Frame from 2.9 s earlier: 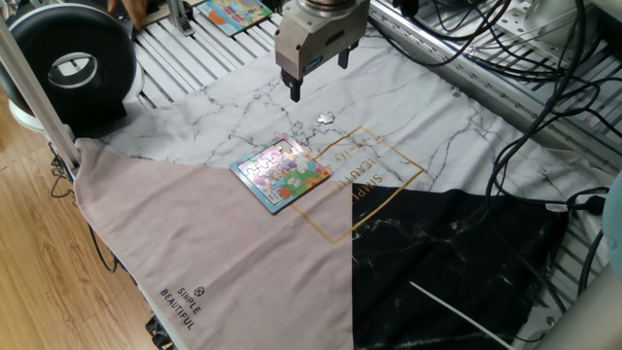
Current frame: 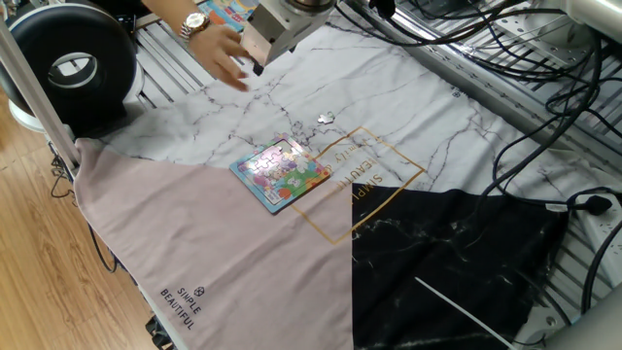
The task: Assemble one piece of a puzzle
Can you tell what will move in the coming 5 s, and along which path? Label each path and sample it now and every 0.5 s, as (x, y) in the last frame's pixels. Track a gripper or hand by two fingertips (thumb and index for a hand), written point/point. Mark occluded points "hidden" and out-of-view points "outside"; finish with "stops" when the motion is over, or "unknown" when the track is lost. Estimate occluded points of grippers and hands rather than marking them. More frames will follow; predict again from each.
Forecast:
gripper: (273, 56)/(275, 54) (280, 63)/(283, 61) (300, 75)/(303, 73) (309, 81)/(311, 78) (309, 83)/(312, 81) (321, 91)/(324, 89) (322, 95)/(325, 92) (341, 101)/(343, 99) (350, 106)/(351, 104) (341, 109)/(345, 102) (333, 110)/(340, 96)

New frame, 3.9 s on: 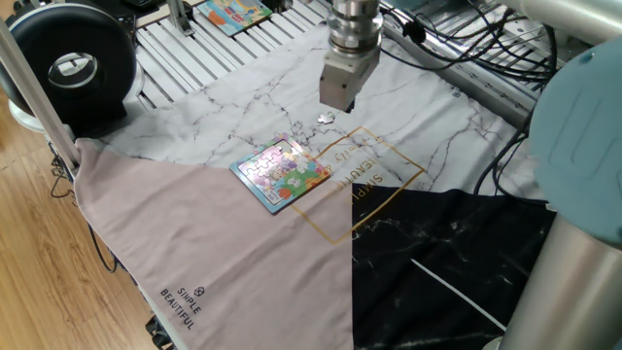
gripper: (350, 107)/(351, 105) (341, 109)/(346, 102) (334, 110)/(341, 96) (327, 108)/(333, 93) (323, 108)/(329, 93) (326, 114)/(330, 99) (328, 116)/(329, 101) (326, 116)/(325, 101) (327, 120)/(322, 97) (325, 113)/(322, 97) (328, 117)/(325, 102)

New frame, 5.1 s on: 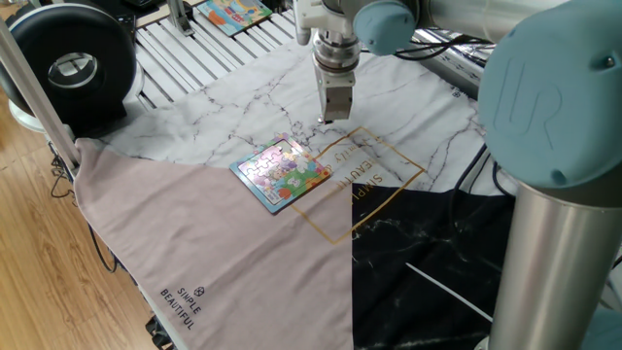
human hand: outside outside outside outside outside outside (137, 12)/(126, 7) (139, 22)/(128, 18) (140, 25)/(130, 23) stops
gripper: (328, 117)/(326, 101) (323, 118)/(322, 103) (323, 121)/(322, 106) (327, 116)/(325, 102) (327, 111)/(326, 97) (321, 106)/(322, 92) (321, 106)/(322, 92) (324, 107)/(325, 93) (325, 111)/(326, 97) (325, 116)/(328, 101) (325, 117)/(328, 103)

